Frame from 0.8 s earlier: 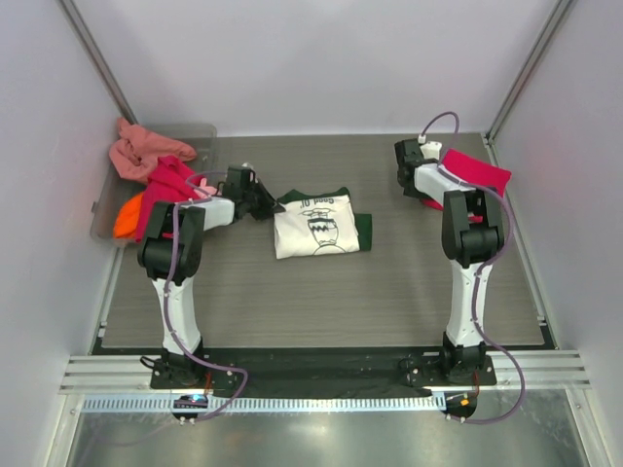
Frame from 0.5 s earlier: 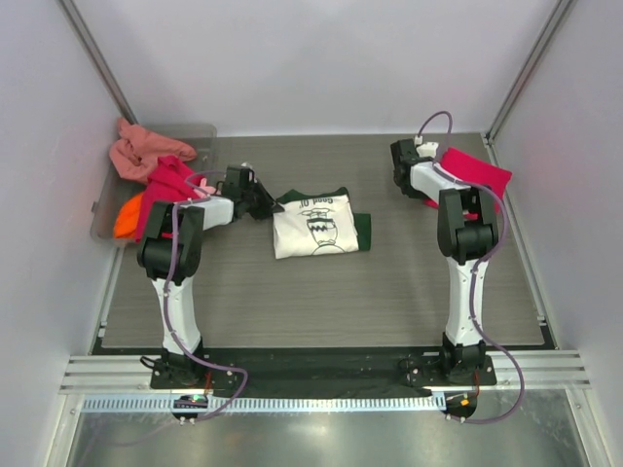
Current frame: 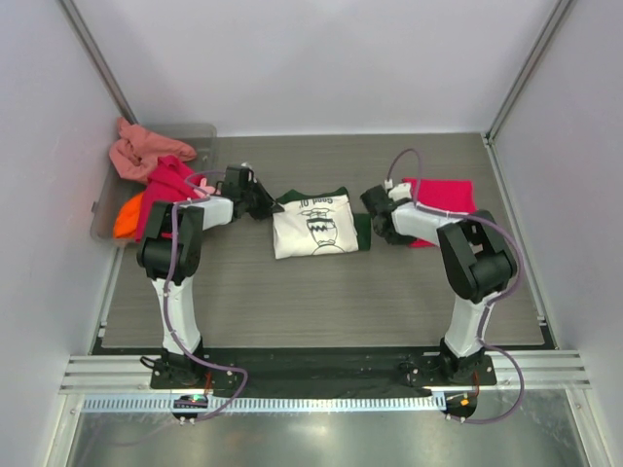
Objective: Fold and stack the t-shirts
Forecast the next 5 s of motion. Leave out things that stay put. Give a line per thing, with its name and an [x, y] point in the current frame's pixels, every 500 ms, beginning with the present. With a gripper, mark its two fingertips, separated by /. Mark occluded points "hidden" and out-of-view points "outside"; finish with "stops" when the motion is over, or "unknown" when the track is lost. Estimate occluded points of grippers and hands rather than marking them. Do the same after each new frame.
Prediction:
white and green printed t-shirt: [320, 224] [320, 224] [319, 223] [319, 223] [319, 223] [319, 223] [325, 224] [374, 222] [420, 230] [449, 232] [442, 225]
folded red t-shirt: [441, 212] [425, 224] stops
robot's left gripper: [282, 210]/[282, 210] [281, 210]/[282, 210] [283, 207]/[283, 207] [283, 207]/[283, 207] [283, 207]/[283, 207] [283, 207]/[283, 207] [287, 205]/[288, 205] [336, 203]/[336, 203] [402, 223]/[403, 223] [417, 215]/[417, 215] [400, 198]/[401, 198]
robot's right gripper: [412, 240]/[413, 240] [365, 220]/[394, 221] [347, 204]/[365, 210] [338, 195]/[351, 199] [337, 198]/[348, 202] [341, 201]/[344, 203] [349, 198]/[349, 198] [404, 189]/[404, 190] [473, 207]/[474, 207] [489, 208]/[489, 208] [467, 192]/[468, 194]

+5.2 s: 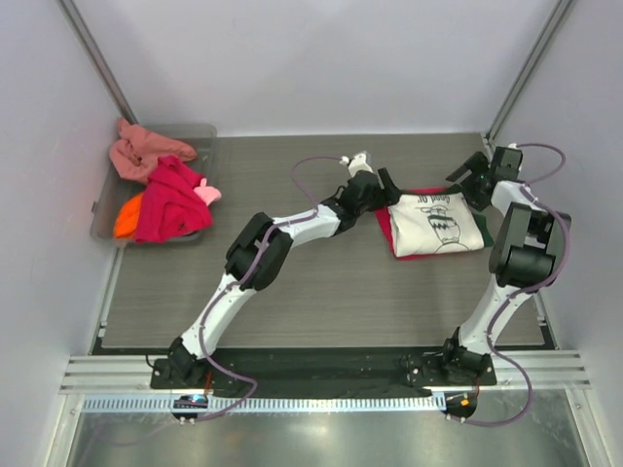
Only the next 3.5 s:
white and green printed t-shirt: [438, 222] [438, 222] [438, 222] [436, 224] [436, 224] [456, 223] [482, 222] [483, 222]
folded red t-shirt: [422, 224] [422, 224] [422, 224] [422, 224] [422, 224] [440, 223] [464, 221] [465, 221]
robot's left gripper: [381, 198]/[401, 193] [336, 177]/[368, 171] [300, 208]/[333, 204] [278, 232]/[311, 231] [262, 230]/[295, 226] [261, 229]/[293, 225] [260, 230]/[293, 225] [256, 232]/[288, 227]
robot's right gripper: [449, 179]/[466, 198] [449, 172]/[457, 180] [406, 214]/[406, 214] [400, 219]/[400, 219] [372, 216]/[373, 216] [391, 231]/[391, 231] [415, 225]/[430, 228] [363, 234]/[396, 233]

